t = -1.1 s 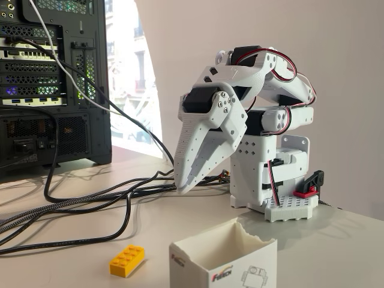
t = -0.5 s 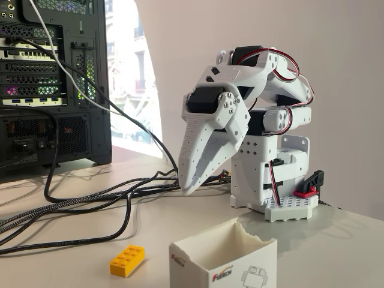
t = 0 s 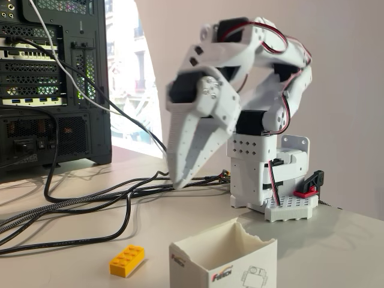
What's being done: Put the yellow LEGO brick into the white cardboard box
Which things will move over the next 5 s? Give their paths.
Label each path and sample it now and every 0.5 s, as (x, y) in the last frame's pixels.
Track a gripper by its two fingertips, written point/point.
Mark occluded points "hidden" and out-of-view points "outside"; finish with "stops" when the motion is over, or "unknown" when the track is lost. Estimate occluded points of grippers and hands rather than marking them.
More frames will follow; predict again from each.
yellow LEGO brick: (127, 261) (127, 261) (127, 261) (128, 261) (132, 261) (137, 260) (137, 260) (137, 260) (137, 248) (147, 222) (196, 191)
gripper: (176, 186)/(176, 186) (136, 218)/(124, 213) (150, 250)/(67, 228) (147, 278)/(87, 262) (128, 280)/(128, 280) (150, 266)/(81, 262) (157, 257)/(82, 259) (148, 267)/(94, 269) (144, 266)/(128, 267) (151, 220)/(135, 221) (220, 201)/(202, 199)

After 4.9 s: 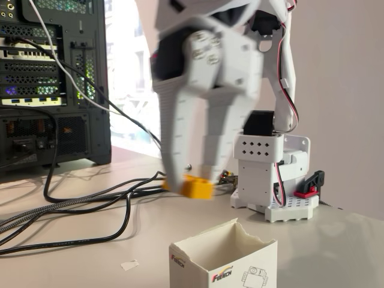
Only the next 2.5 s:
yellow LEGO brick: (188, 186) (231, 211) hidden hidden hidden hidden
gripper: (201, 199)/(183, 197) (244, 224)/(226, 224) (231, 228)/(187, 229) (191, 206)/(185, 206) (182, 203)/(182, 203) (177, 197)/(177, 197)

